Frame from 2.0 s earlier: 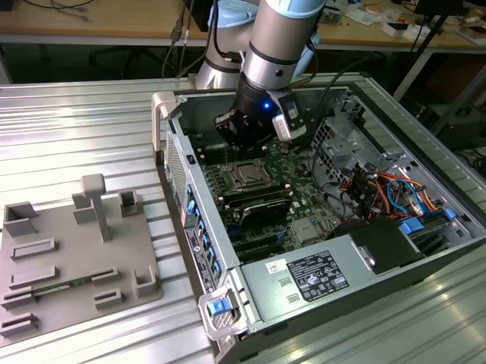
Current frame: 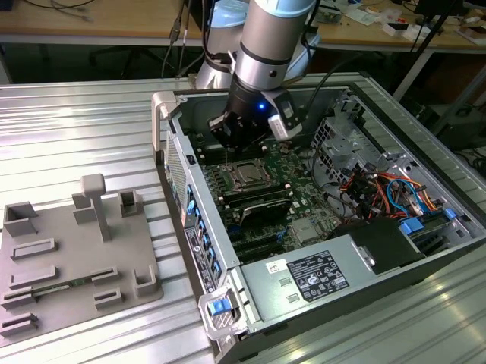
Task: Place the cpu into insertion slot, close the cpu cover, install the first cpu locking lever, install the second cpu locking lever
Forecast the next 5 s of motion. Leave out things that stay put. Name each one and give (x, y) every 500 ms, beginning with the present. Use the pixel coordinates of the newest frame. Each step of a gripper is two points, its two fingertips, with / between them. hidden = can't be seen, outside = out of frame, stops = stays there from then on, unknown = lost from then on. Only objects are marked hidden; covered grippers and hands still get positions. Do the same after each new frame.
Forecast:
gripper: (236, 156)/(236, 156) (232, 157)/(232, 157) (228, 157)/(228, 157) (227, 155)/(227, 155) (226, 153)/(226, 153) (225, 151)/(225, 152) (224, 149)/(223, 149) (224, 149)/(224, 149) (226, 148)/(226, 149) (230, 148)/(229, 148) (232, 148)/(231, 148)

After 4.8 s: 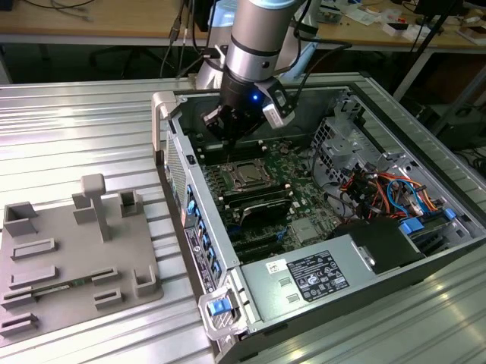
metal CPU locking lever: (230, 152) (233, 153) (236, 153) (239, 154) stops
gripper: (231, 148)/(231, 148) (233, 148)/(233, 148) (233, 148)/(233, 148) (233, 148)/(233, 148) (235, 149)/(235, 149) (238, 149)/(237, 149) (242, 149)/(242, 149) stops

